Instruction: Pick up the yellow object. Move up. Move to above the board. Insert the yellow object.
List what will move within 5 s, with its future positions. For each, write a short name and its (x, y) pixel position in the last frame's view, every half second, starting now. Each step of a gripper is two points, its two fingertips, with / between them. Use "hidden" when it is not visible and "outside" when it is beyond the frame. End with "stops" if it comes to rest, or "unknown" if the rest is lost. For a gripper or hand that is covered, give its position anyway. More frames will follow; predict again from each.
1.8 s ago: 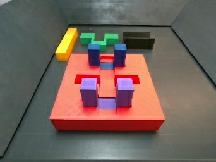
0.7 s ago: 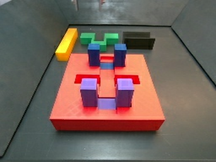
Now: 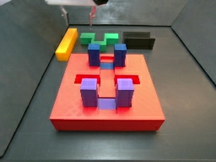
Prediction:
yellow bar: (67, 44) (67, 44) (67, 44) (67, 44) (67, 44) (67, 44) (68, 44) (68, 41) (67, 33) (66, 25) (62, 6)
gripper: (90, 24)/(68, 23) (84, 28)/(62, 28) (80, 34)/(59, 33) (79, 38)/(59, 37) (79, 43)/(59, 42) (78, 45)/(58, 45) (73, 44)/(64, 44) (74, 42)/(65, 42) (75, 42)/(66, 42) (75, 37)/(65, 37) (69, 8)/(58, 8)

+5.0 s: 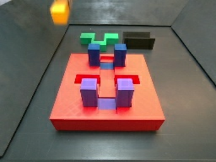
yellow bar: (62, 6) hidden hidden hidden hidden (114, 12) (113, 28) (109, 48) (108, 59) (108, 61) (108, 61)
gripper: (69, 8)/(58, 8) outside outside outside outside outside (126, 26)/(107, 25) (120, 45)/(103, 44) (117, 55)/(101, 55) stops

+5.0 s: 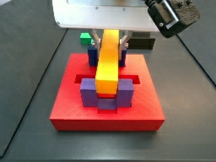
yellow bar: (108, 61) (108, 62) (107, 66) stops
gripper: (117, 57)/(101, 56) (117, 58)/(101, 57) (117, 60)/(100, 60) (115, 61)/(98, 60) (116, 60)/(100, 60) (116, 60)/(99, 60) (115, 61)/(99, 60) (115, 61)/(99, 59) stops

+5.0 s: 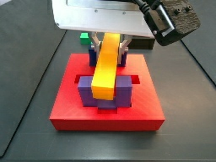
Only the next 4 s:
yellow bar: (106, 66) (106, 66) (106, 67) (106, 66) (106, 64) (106, 65) (107, 72) (108, 78) (108, 83)
gripper: (117, 61)/(101, 59) (116, 61)/(100, 60) (116, 62)/(100, 61) (116, 62)/(100, 60) (116, 55)/(99, 54) (114, 62)/(98, 60) (114, 65)/(98, 64) (114, 75)/(100, 73) (114, 78)/(100, 77)

